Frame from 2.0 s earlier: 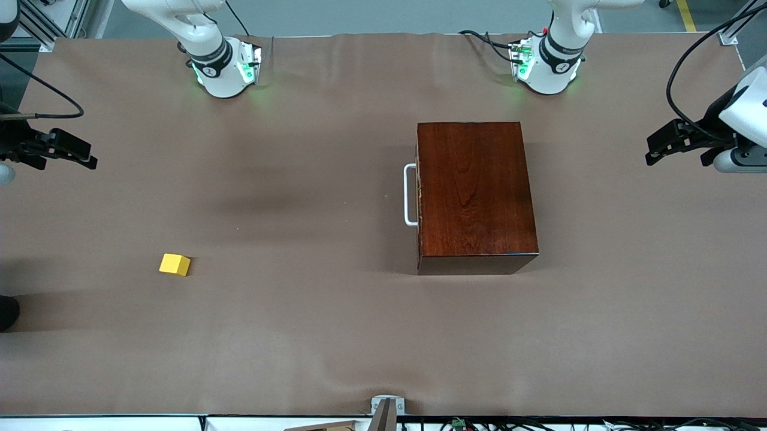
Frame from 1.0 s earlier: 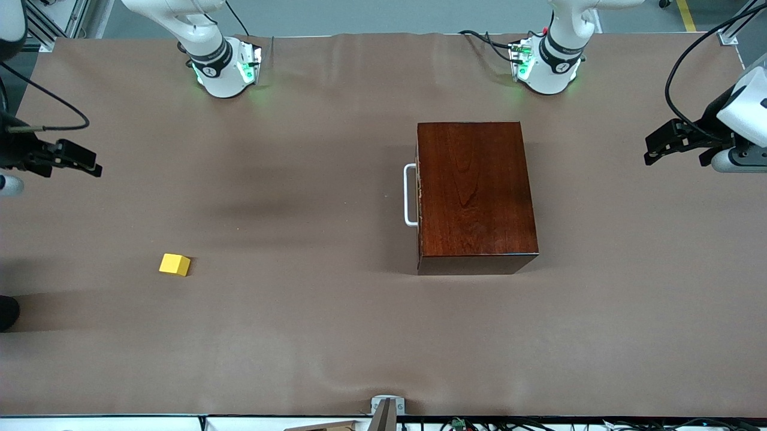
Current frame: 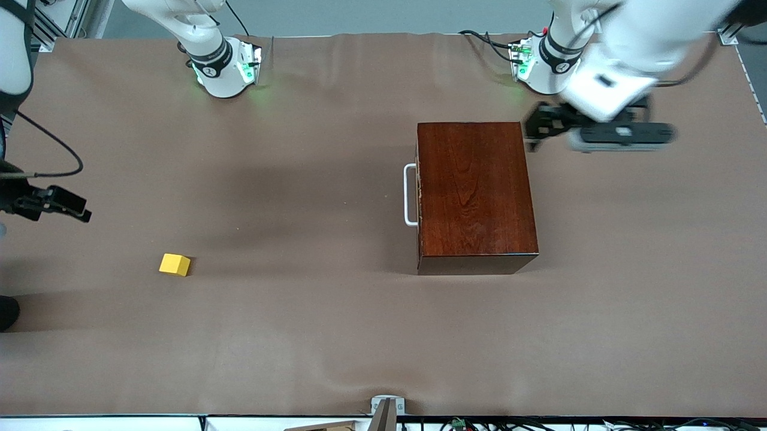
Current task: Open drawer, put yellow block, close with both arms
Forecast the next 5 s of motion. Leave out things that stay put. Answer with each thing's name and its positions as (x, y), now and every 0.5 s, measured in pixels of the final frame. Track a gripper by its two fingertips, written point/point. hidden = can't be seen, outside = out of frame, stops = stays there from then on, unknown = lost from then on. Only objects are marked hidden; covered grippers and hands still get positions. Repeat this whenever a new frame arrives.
yellow block: (175, 265) (175, 265) (175, 265) (175, 265) (175, 265) (175, 265) (175, 265) (175, 265) (174, 265) (158, 276) (142, 287)
wooden drawer with white handle: (469, 196) (469, 196) (469, 196) (469, 196) (469, 196) (469, 196) (469, 196) (468, 196) (468, 196) (458, 196) (446, 196)
robot's left gripper: (534, 149)/(584, 150) (406, 143)/(451, 140) (364, 150)/(403, 144) (369, 173)/(405, 166) (372, 184)/(407, 180) (370, 193)/(404, 191) (372, 193)/(406, 191) (375, 192)/(408, 190) (374, 193)/(407, 192) (363, 195)/(396, 194) (349, 194)/(383, 193)
robot's right gripper: (41, 216)/(87, 218) (59, 247)/(102, 249) (101, 270)/(139, 272) (122, 271)/(157, 273) (139, 265)/(172, 266) (149, 264)/(181, 265) (157, 265)/(188, 266) (156, 265)/(186, 267) (164, 264)/(183, 265) (151, 274)/(170, 274) (128, 287)/(150, 287)

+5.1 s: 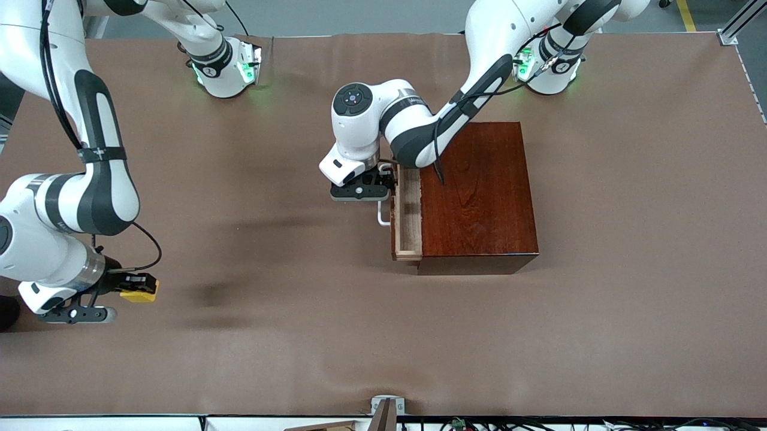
wooden drawer with white handle: (443, 196) (437, 196) (433, 196) (428, 196) (422, 196) (417, 196) stops
robot's left gripper: (347, 194)/(380, 193) (340, 193)/(374, 193) (337, 193)/(371, 193) (333, 192)/(366, 193) (326, 190)/(360, 192) (322, 189)/(356, 191) (318, 189)/(352, 191) (316, 189)/(350, 190) (316, 181)/(350, 181) (323, 176)/(357, 175) (327, 144)/(368, 141)

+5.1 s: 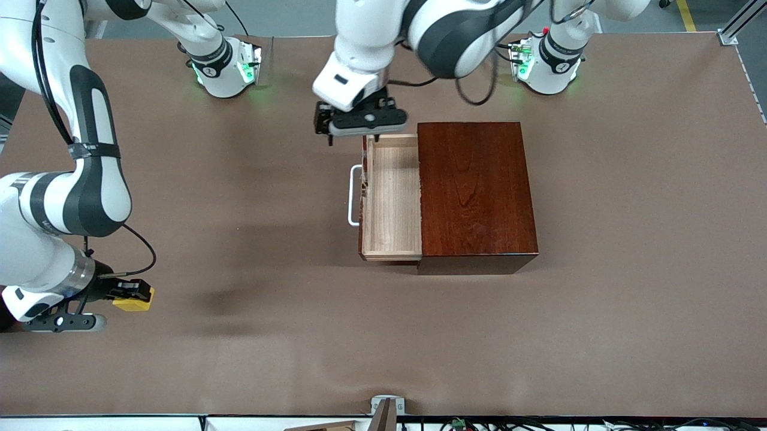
yellow block: (134, 298) (185, 274) (235, 249) (286, 224) (337, 197) (379, 196) (396, 205) (405, 210) stops
robot's left gripper: (333, 144)/(375, 140) (462, 153)/(512, 152) (561, 173)/(613, 173) (598, 184)/(648, 183) (621, 191)/(672, 194) (623, 194)/(674, 196) (630, 199)/(680, 199) (629, 193)/(678, 193) (626, 183)/(674, 183) stops
robot's right gripper: (123, 298)/(146, 298) (146, 288)/(168, 290) (210, 251)/(230, 261) (279, 216)/(293, 235) (333, 187)/(339, 208) (379, 189)/(380, 210) (391, 197)/(392, 217) (403, 200)/(404, 221) (401, 196)/(402, 229) (383, 188)/(384, 224) (314, 205)/(326, 240)

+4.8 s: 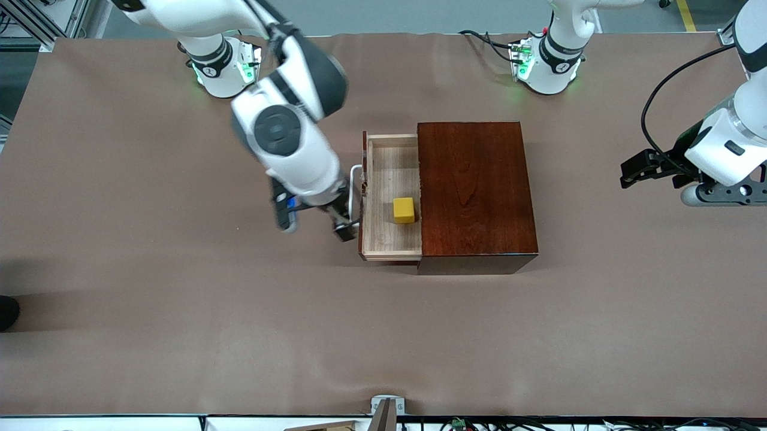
robot's left gripper: (625, 184)/(673, 184) (620, 184)/(668, 184) (597, 176)/(646, 179) (534, 149)/(584, 162) (426, 124)/(466, 148) (354, 130)/(374, 162) (344, 164)/(350, 198) (350, 179)/(350, 212) (350, 181)/(349, 213) (354, 185)/(354, 217) (358, 185)/(356, 216)
robot's right gripper: (343, 194)/(352, 230) (258, 218)/(276, 251) (179, 225)/(206, 249) (101, 221)/(136, 235) (43, 191)/(85, 194) (55, 166)/(104, 163) (44, 159)/(93, 158) (59, 157)/(105, 159) (52, 160)/(98, 164) stops

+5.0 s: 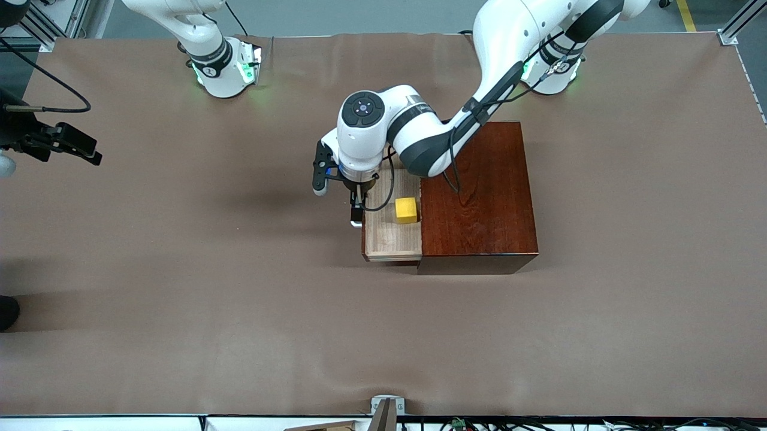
yellow block: (406, 210) (415, 210) (423, 210) hidden hidden hidden hidden hidden hidden hidden hidden
wooden drawer with white handle: (415, 196) (424, 196) (434, 196) (451, 196) (462, 196) (467, 196) stops
robot's left gripper: (358, 185)/(356, 216) (362, 181)/(360, 213) (376, 183)/(376, 216) (394, 185)/(396, 218) (405, 181)/(406, 215) (410, 178)/(412, 212) (412, 176)/(415, 210) (388, 188)/(399, 221) (468, 213)/(501, 247) (590, 231)/(643, 258) (650, 192)/(704, 211)

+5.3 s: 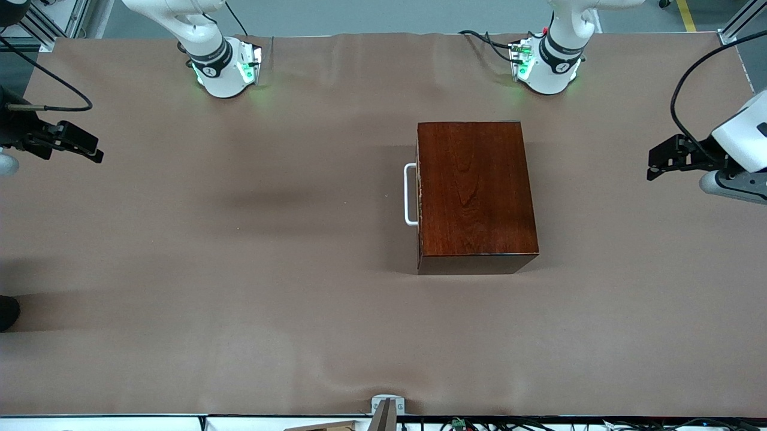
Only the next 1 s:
robot's left gripper: (651, 177)/(705, 188) (639, 163)/(691, 166) (646, 160)/(698, 161)

